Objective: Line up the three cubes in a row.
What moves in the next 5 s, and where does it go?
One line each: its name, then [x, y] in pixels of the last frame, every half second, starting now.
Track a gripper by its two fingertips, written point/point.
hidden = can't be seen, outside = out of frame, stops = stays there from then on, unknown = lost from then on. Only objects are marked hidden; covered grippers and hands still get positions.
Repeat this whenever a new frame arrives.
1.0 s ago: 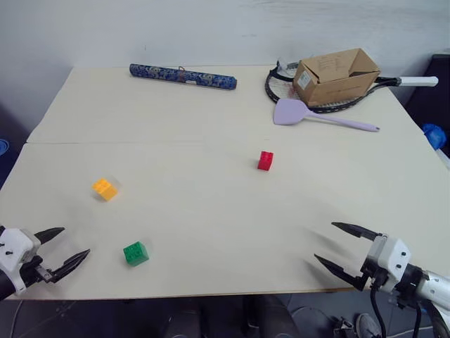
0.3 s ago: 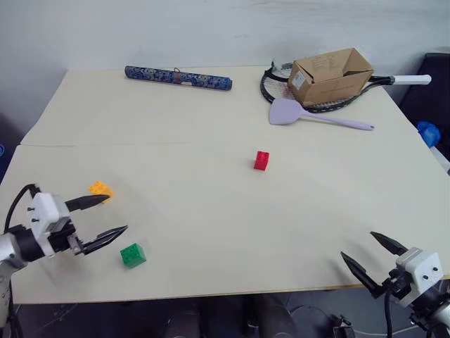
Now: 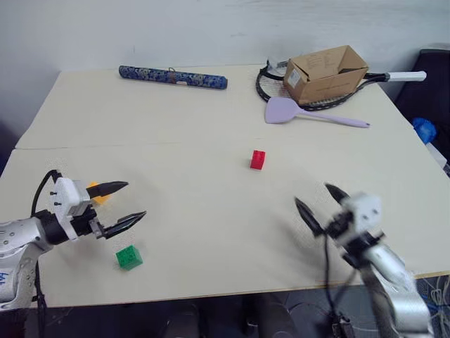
red cube block: [257, 160] [259, 159] [255, 162] [256, 191] [250, 209] [249, 213] [250, 215] [250, 215] stops
green cube block: [129, 258] [129, 258] [126, 260] [131, 257] [132, 256] [132, 255] [133, 255] [133, 255] [133, 255] [163, 239] [214, 213]
left gripper: [129, 183]/[146, 211] [137, 182]/[155, 209] [136, 185]/[154, 213] [136, 189]/[155, 215] [139, 191]/[156, 218] [114, 205]/[131, 233] [66, 226]/[87, 250] [76, 239]/[94, 264] [122, 242]/[135, 271] [164, 230]/[171, 252] [217, 206]/[217, 224]
right gripper: [325, 184]/[295, 198] [269, 154]/[249, 154] [262, 160]/[247, 158] [253, 183]/[248, 197] [241, 201]/[243, 217] [254, 204]/[256, 229] [281, 203]/[281, 241] [288, 209]/[289, 251] [286, 212]/[287, 255] [292, 208]/[288, 249] [302, 199]/[290, 238]

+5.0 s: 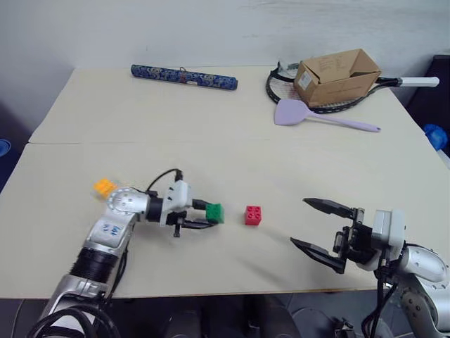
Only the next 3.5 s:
yellow cube block: [105, 189] [107, 188] [107, 188] [107, 188] [107, 188] [101, 191] [107, 191] [157, 218]
left gripper: [217, 206]/[217, 224] [215, 212]/[217, 228] [207, 199]/[207, 225] [103, 203]/[124, 229] [88, 185]/[110, 204] [92, 175]/[114, 189] [104, 182]/[117, 190] [164, 208]/[163, 227]
right gripper: [302, 199]/[290, 238] [295, 191]/[280, 230] [293, 185]/[278, 224] [300, 196]/[290, 234] [305, 211]/[296, 249] [307, 218]/[298, 258] [308, 224]/[297, 262] [309, 213]/[298, 251]

